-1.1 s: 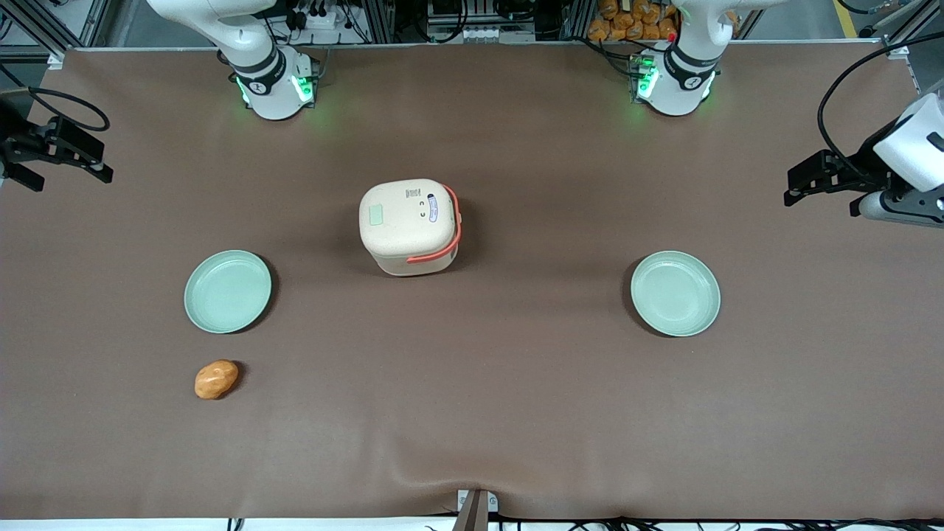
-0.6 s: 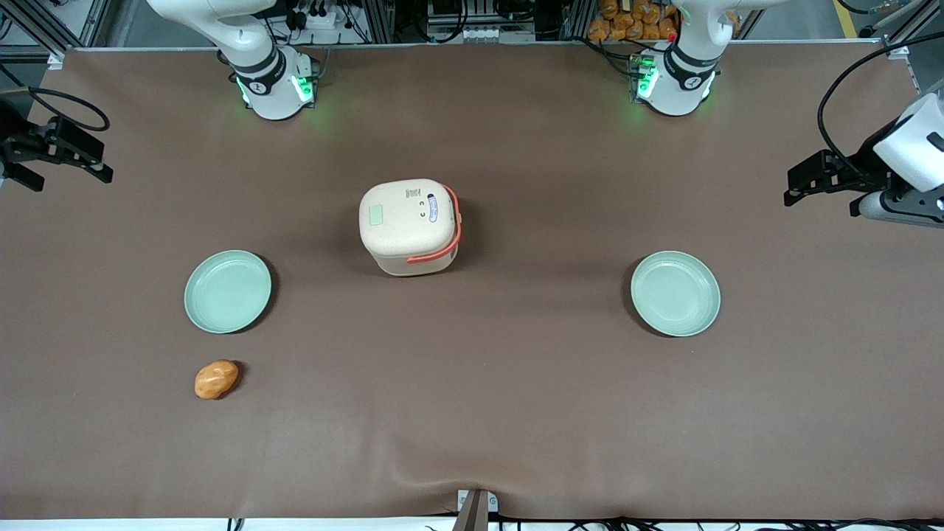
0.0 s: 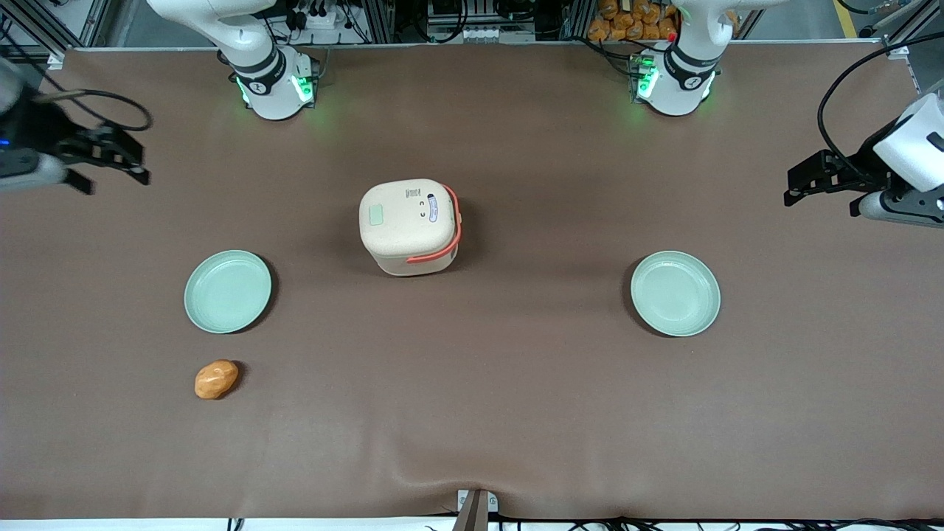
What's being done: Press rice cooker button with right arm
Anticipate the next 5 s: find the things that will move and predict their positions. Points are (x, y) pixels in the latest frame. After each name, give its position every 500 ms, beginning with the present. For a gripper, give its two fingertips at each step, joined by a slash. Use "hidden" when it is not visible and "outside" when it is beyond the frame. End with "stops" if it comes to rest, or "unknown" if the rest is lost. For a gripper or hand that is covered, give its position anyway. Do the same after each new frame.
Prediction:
white rice cooker lid: (407, 215) (407, 215) (407, 215) (407, 215) (407, 215) (407, 215) (407, 215) (408, 210) (409, 204) (425, 195) (440, 189)
gripper: (97, 189)/(149, 180) (235, 193)/(239, 192) (311, 201)/(311, 200) (343, 202)/(343, 202) (359, 212)/(360, 212) (368, 216)/(368, 216) (374, 218)/(375, 218) (376, 219)/(377, 219) (372, 218)/(372, 218) (310, 199)/(315, 199) (171, 193)/(220, 194)

